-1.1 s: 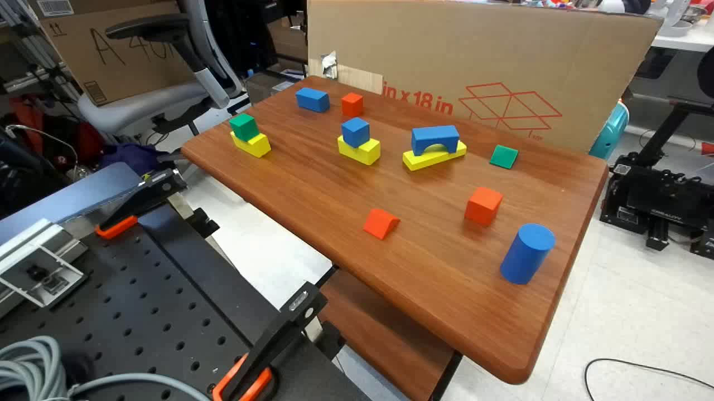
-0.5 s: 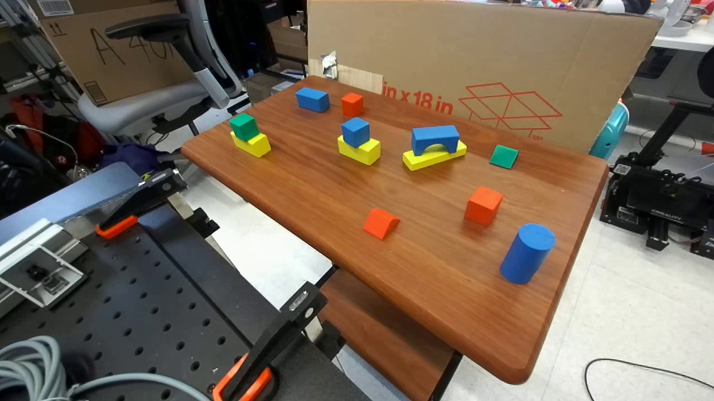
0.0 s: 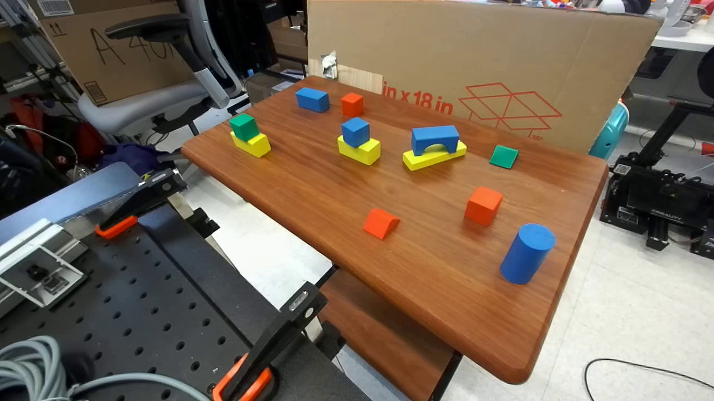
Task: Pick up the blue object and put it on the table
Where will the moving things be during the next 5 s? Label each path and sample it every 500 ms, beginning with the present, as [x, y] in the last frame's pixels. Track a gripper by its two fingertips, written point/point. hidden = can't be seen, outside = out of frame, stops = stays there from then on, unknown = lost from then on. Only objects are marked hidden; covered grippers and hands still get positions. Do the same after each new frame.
blue cube: [356, 131] [356, 131] [356, 131] [356, 131] [356, 131] [356, 131] [356, 131] [355, 131] [350, 129] [335, 139] [309, 162]
gripper: outside outside [286, 15]/[232, 6] [314, 107]/[266, 91] [338, 125]/[292, 106] [369, 139]/[322, 118] [376, 150]/[331, 129] [378, 145]/[343, 130] [364, 141]/[349, 134] [344, 136]/[329, 129] [305, 156]/[289, 148]

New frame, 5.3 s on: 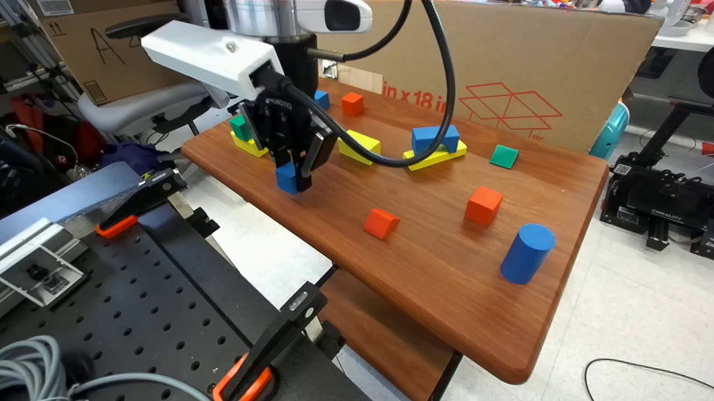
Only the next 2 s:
blue cube: [291, 177] [295, 187] [299, 196] [304, 198] [310, 198]
gripper: [304, 188]/[287, 180] [308, 211]/[290, 203] [309, 207]/[292, 200] [329, 208]/[303, 199] [342, 166]/[294, 150]

